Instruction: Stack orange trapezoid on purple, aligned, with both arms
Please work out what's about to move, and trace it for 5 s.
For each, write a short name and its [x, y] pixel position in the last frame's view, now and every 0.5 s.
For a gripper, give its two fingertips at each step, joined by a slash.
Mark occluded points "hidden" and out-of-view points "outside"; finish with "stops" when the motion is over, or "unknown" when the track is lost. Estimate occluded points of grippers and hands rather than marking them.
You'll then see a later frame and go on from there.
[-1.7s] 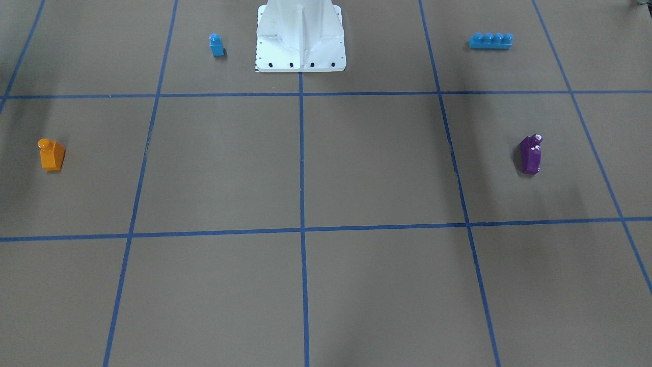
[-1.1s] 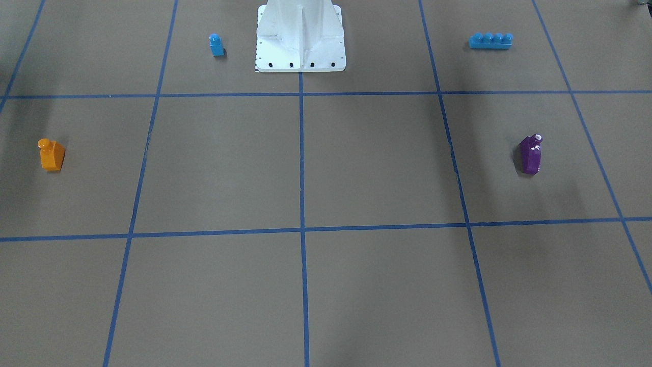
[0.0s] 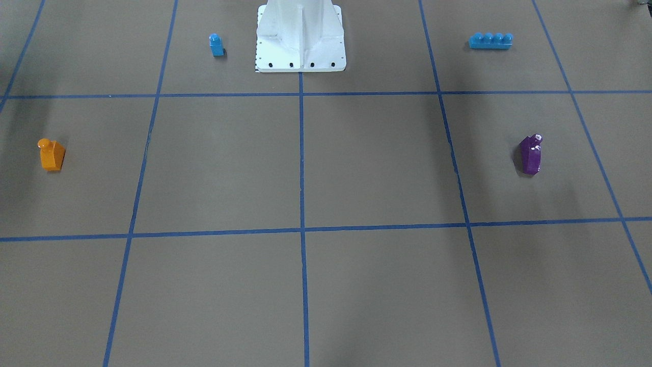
purple trapezoid block: [531, 155] [531, 155] [531, 155] [531, 155] [531, 155] [526, 157] [468, 157] [406, 158] [344, 158] [322, 160] [307, 163]
robot's left gripper: outside [638, 128]/[601, 125] [565, 141]/[533, 134] [545, 147]/[514, 140] [543, 149]/[517, 144] [530, 151]/[519, 149] [488, 164]/[476, 162] [385, 150]/[372, 150] [322, 148]/[309, 148] [309, 154]/[297, 155] [305, 155]/[293, 156]

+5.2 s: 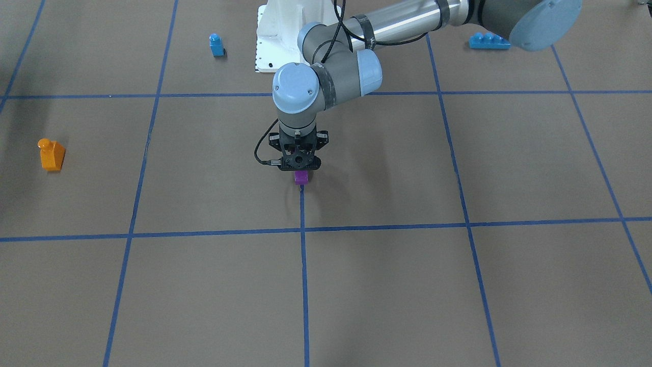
robot's left gripper: [305, 155]/[293, 156] [306, 156]/[294, 157] [306, 156]/[294, 156] [306, 156]/[293, 156] [308, 156]/[290, 156] [314, 154]/[278, 154] [333, 144]/[295, 144] [350, 140]/[312, 140] stops
robot's right gripper: outside outside outside outside outside outside [3, 152]/outside [49, 153]/[14, 154] [64, 148]/[29, 150] [65, 149]/[31, 152] [66, 152]/[38, 155]

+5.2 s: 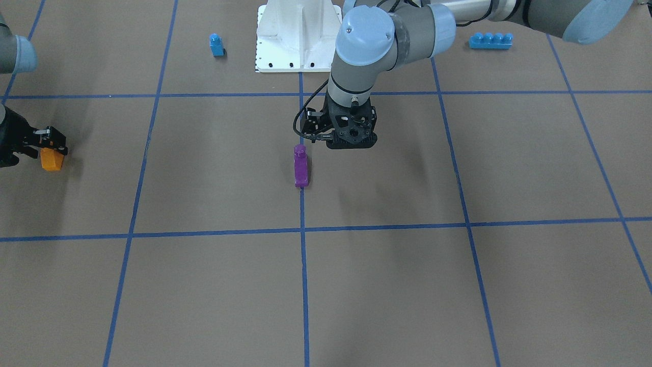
orange trapezoid block: [51, 155] [51, 155] [56, 154] [112, 156] [221, 160] [278, 151] [288, 149] [296, 148] stops
robot's left gripper: [352, 141]/[314, 141] [355, 141]/[317, 142] [355, 141]/[317, 142] [387, 140]/[350, 139] [435, 144]/[397, 142] [452, 147]/[414, 146] stops
robot's right gripper: [68, 154]/[40, 157] [68, 156]/[44, 159] [68, 155]/[55, 157] [111, 170]/[97, 172] [225, 163]/[211, 165] [287, 155]/[273, 158] [302, 149]/[288, 151] [310, 151]/[297, 153] stops

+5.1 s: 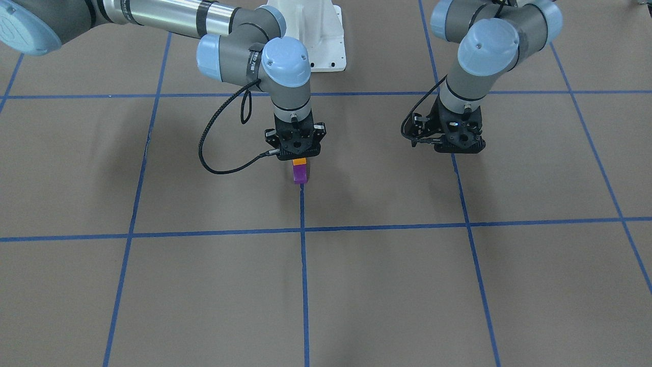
robot's left gripper: [453, 147]/[415, 146] [452, 147]/[415, 146] [452, 147]/[414, 145] [451, 147]/[414, 145] [451, 147]/[414, 145] [472, 148]/[434, 145] [541, 150]/[500, 144] outside/[616, 148] outside outside outside
robot's right gripper: [307, 154]/[294, 156] [307, 155]/[294, 156] [307, 155]/[294, 156] [309, 155]/[293, 157] [319, 151]/[283, 155] [291, 146]/[252, 151] [172, 154]/[131, 158] [9, 158]/outside outside outside outside

